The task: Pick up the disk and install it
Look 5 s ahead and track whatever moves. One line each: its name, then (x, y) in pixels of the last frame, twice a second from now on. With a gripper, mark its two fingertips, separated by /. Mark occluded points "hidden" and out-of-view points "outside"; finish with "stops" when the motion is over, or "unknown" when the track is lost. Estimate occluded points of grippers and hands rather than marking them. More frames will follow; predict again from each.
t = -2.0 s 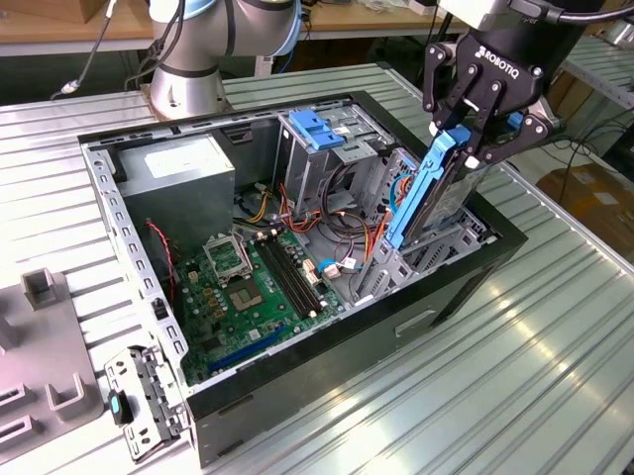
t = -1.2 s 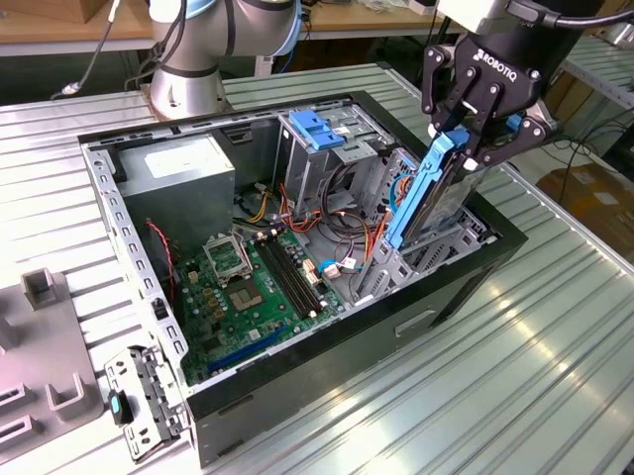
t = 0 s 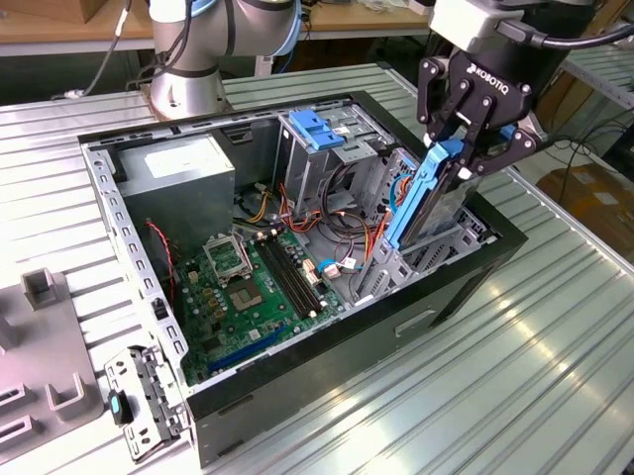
hard disk in blue caddy: (447, 191) (444, 197) (440, 202) (437, 208) (434, 214) (431, 220) (428, 226) (425, 232) (425, 232) (417, 245) (403, 265)
gripper: (432, 167)/(450, 184) (430, 173)/(447, 189) (427, 178)/(444, 195) (424, 185)/(440, 202) (421, 192)/(437, 209) (418, 199)/(434, 216) (415, 206)/(431, 222) (413, 211)/(429, 227) stops

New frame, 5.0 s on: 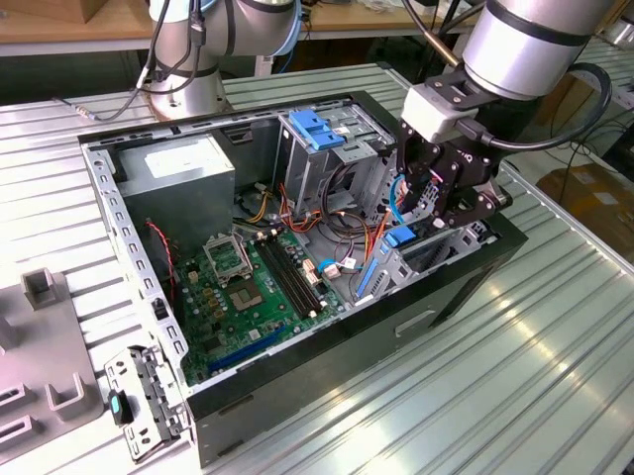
gripper: (412, 211)/(431, 230) (417, 217)/(425, 225) (421, 221)/(421, 221) (421, 221)/(422, 222) (421, 222)/(422, 222) (422, 221)/(423, 221) (428, 219)/(428, 219) (435, 215)/(436, 216) (442, 213)/(442, 213) (445, 210)/(446, 211) (449, 207)/(449, 208)

